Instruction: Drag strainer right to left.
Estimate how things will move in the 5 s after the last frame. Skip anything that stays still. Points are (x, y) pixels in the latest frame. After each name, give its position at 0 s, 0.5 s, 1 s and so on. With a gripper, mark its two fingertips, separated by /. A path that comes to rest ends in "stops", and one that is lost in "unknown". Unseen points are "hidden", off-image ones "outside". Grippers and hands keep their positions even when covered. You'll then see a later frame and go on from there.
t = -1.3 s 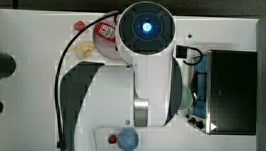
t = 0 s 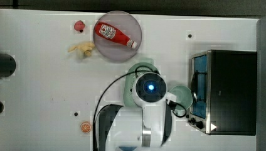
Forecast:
green oval strainer: (143, 88) (143, 88) (140, 87) (130, 87) (122, 87) (111, 87) (94, 86) (79, 87) (69, 86) (61, 86) (59, 86)
gripper: (148, 112)/(139, 93) (141, 105)/(137, 88) (136, 97)/(135, 80) (124, 102)/(122, 86) (114, 99)/(113, 82) (99, 102)/(98, 86) (83, 100)/(82, 83) (69, 100)/(70, 83) (57, 99)/(57, 82) (52, 99)/(53, 82) (51, 99)/(52, 82)

